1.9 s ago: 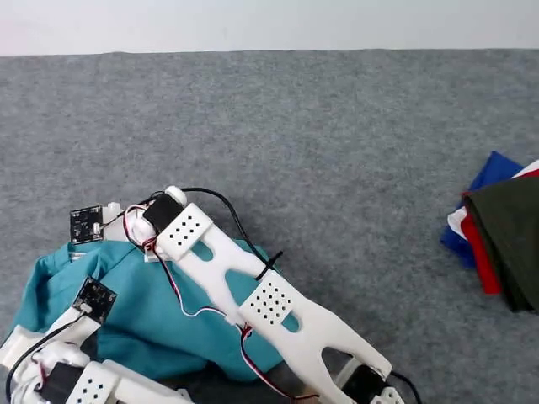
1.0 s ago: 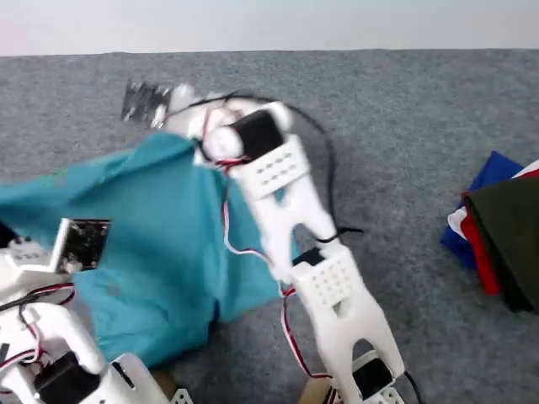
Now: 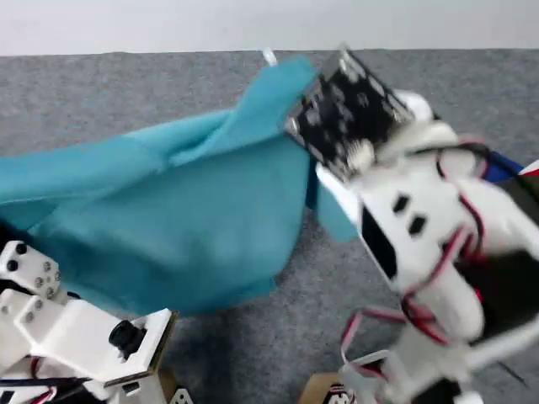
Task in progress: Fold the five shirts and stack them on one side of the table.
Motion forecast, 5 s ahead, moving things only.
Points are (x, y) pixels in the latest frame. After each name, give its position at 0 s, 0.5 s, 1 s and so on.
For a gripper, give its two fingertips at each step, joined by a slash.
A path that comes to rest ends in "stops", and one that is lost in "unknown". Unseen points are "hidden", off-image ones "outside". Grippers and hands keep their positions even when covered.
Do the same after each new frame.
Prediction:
teal shirt: (160, 202) (192, 227) (223, 252) (226, 257) (224, 261) (225, 262) (226, 263) (226, 263) (226, 263) (226, 262) (226, 258)
left gripper: outside outside (104, 162)/(109, 164) (106, 173)/(111, 176) (104, 184)/(109, 186) (109, 191)/(114, 194) (111, 194)/(115, 197) stops
right gripper: (310, 97)/(317, 92) (294, 122)/(299, 118) (277, 148)/(281, 145) (281, 163)/(292, 154) (278, 182)/(299, 168) (271, 186)/(291, 175) (261, 182)/(280, 172) (255, 186)/(274, 175) (256, 192)/(270, 184) (255, 187)/(260, 184) (252, 164)/(257, 161)

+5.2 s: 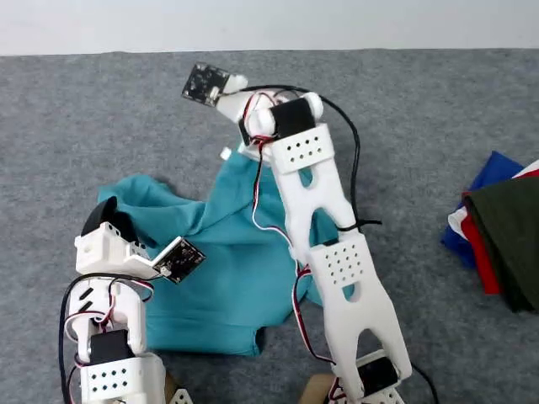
teal shirt: (226, 256) (226, 266) (224, 269) (224, 269) (221, 269) (207, 259) (194, 247) (199, 250) (204, 253) (217, 256) (227, 249)
left gripper: (112, 196)/(116, 199) (112, 196)/(116, 199) (112, 196)/(116, 199) (112, 196)/(116, 199) (103, 186)/(107, 188) (60, 156)/(66, 158) (21, 135)/(30, 136) (35, 132)/(44, 134) (50, 130)/(58, 132) (106, 149)/(113, 151) (121, 138)/(126, 142)
right gripper: (250, 155)/(255, 151) (269, 209)/(275, 205) (275, 263)/(280, 260) (273, 274)/(278, 271) (273, 264)/(278, 260) (292, 215)/(297, 212) (321, 177)/(326, 173) (333, 183)/(338, 179) (344, 189)/(349, 185) (343, 183)/(349, 178) (343, 157)/(348, 152)

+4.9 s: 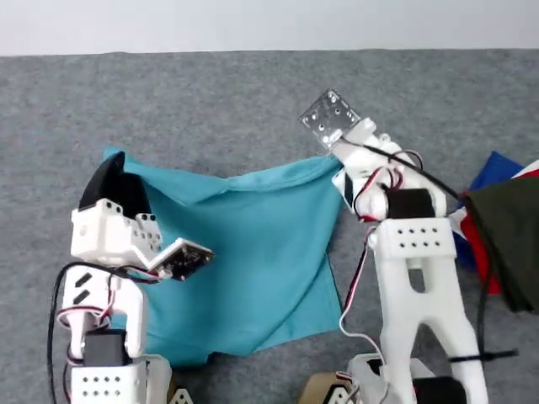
teal shirt: (226, 252) (234, 236) (244, 209) (250, 191) (256, 187) (257, 211) (257, 220) (255, 228) (254, 236) (253, 240) (253, 243)
left gripper: (120, 151)/(125, 155) (125, 86)/(131, 89) (144, 77)/(149, 79) (151, 65)/(156, 67) (151, 66)/(156, 69) (156, 116)/(161, 118) (157, 142)/(163, 144) (157, 188)/(162, 190) (153, 240)/(158, 242) (151, 279)/(157, 281) (155, 309)/(161, 310)
right gripper: (343, 162)/(348, 158) (342, 133)/(347, 129) (351, 107)/(356, 103) (355, 89)/(360, 86) (361, 89)/(366, 86) (361, 131)/(366, 127) (364, 158)/(369, 155) (362, 197)/(367, 194) (359, 237)/(364, 234) (360, 257)/(367, 255) (363, 260)/(371, 257)

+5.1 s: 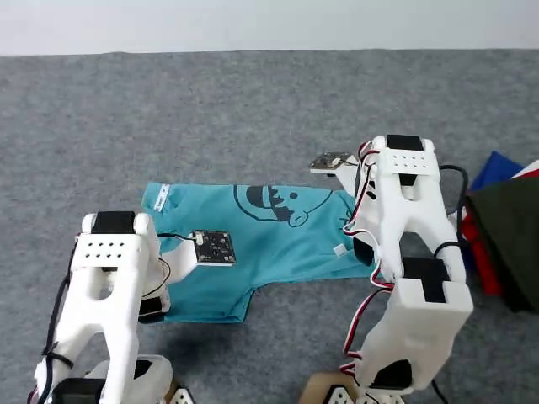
left gripper: (156, 315)/(162, 316) (140, 288)/(150, 288) (125, 261)/(138, 260) (136, 245)/(150, 243) (147, 229)/(163, 225) (148, 220)/(162, 215) (137, 211)/(148, 206) (141, 203)/(152, 197) (157, 215)/(169, 210) (149, 195)/(159, 190) (111, 180)/(121, 175)
right gripper: (364, 260)/(372, 258) (364, 239)/(378, 235) (365, 219)/(383, 213) (363, 215)/(381, 209) (361, 211)/(378, 206) (365, 204)/(380, 199) (372, 188)/(386, 183) (370, 180)/(384, 175) (369, 191)/(383, 186) (379, 172)/(394, 168) (375, 164)/(390, 161)

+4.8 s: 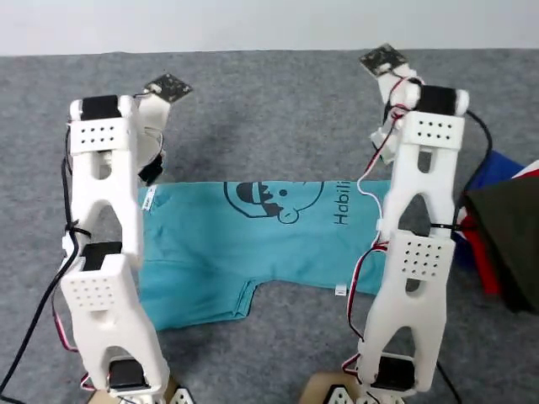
teal shirt: (256, 244) (256, 244) (256, 244) (256, 244) (256, 244) (256, 244) (256, 245) (255, 245) (263, 235) stops
left gripper: (143, 183)/(153, 178) (62, 174)/(72, 170) outside outside outside outside outside outside outside outside outside
right gripper: (386, 160)/(400, 157) (360, 170)/(375, 167) (303, 212)/(317, 205) (211, 305)/(216, 290) (195, 327)/(199, 311) (201, 327)/(202, 313) (195, 314)/(197, 308) (195, 301)/(197, 296) (202, 248)/(204, 243) (212, 230)/(216, 222) (205, 234)/(211, 220)

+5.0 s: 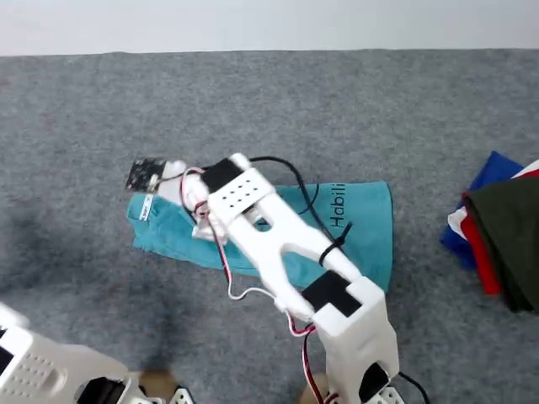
right gripper: (205, 234)/(211, 220) (218, 227)/(226, 215) (222, 217)/(230, 206) (184, 248)/(189, 235) (167, 255)/(172, 242) (163, 248)/(166, 235) (158, 251)/(160, 240) (165, 219)/(170, 209) (252, 187)/(261, 180) (349, 180)/(360, 177) (349, 184)/(360, 182)

